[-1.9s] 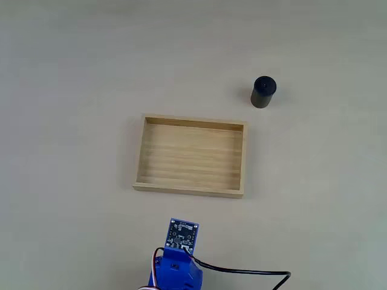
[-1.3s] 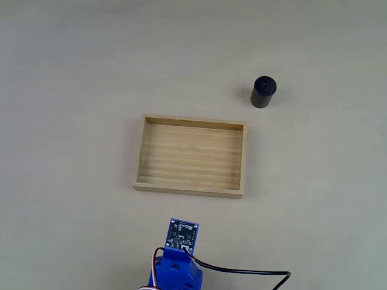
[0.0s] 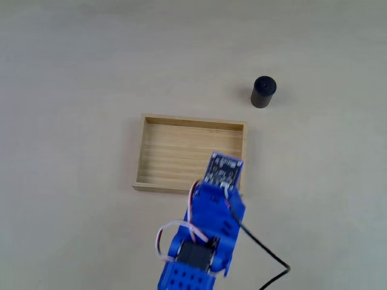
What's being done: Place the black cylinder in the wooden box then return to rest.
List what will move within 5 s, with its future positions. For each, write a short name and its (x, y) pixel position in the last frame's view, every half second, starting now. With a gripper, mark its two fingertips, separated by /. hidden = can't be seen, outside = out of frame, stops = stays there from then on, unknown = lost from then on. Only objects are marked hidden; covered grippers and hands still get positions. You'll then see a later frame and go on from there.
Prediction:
blue robot gripper: (218, 172)/(223, 173) (232, 120)/(237, 121) (250, 104)/(256, 106) (250, 100)/(263, 103) (251, 95)/(270, 100) (246, 91)/(272, 97) (242, 86)/(274, 93) (244, 82)/(277, 91) (247, 81)/(281, 89) (250, 79)/(284, 88) (250, 81)/(281, 89)

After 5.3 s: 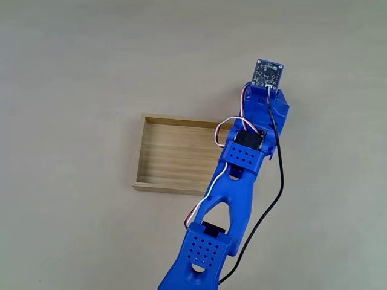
black cylinder: hidden hidden hidden hidden hidden hidden (200, 147) (197, 150) (193, 152) (193, 150) (190, 150)
blue robot gripper: (250, 83)/(279, 90) (255, 84)/(279, 90) (253, 81)/(278, 87) (241, 79)/(266, 85) (210, 98)/(237, 103) (196, 118)/(224, 123) (188, 138)/(215, 143) (185, 142)/(211, 145) (181, 143)/(206, 145) (181, 141)/(207, 143) (178, 141)/(203, 143)

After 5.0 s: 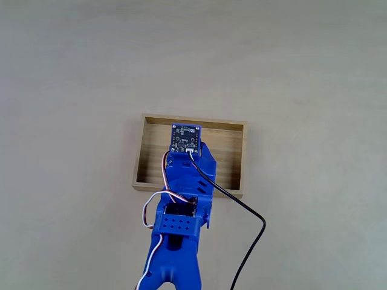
blue robot gripper: (178, 141)/(203, 143) (178, 141)/(203, 143) (177, 141)/(203, 143) (177, 141)/(203, 143) (173, 141)/(204, 143) (170, 140)/(205, 141) (168, 140)/(206, 142) (166, 166)/(200, 168) (164, 191)/(194, 195) (165, 214)/(190, 219) (176, 231)/(189, 234)

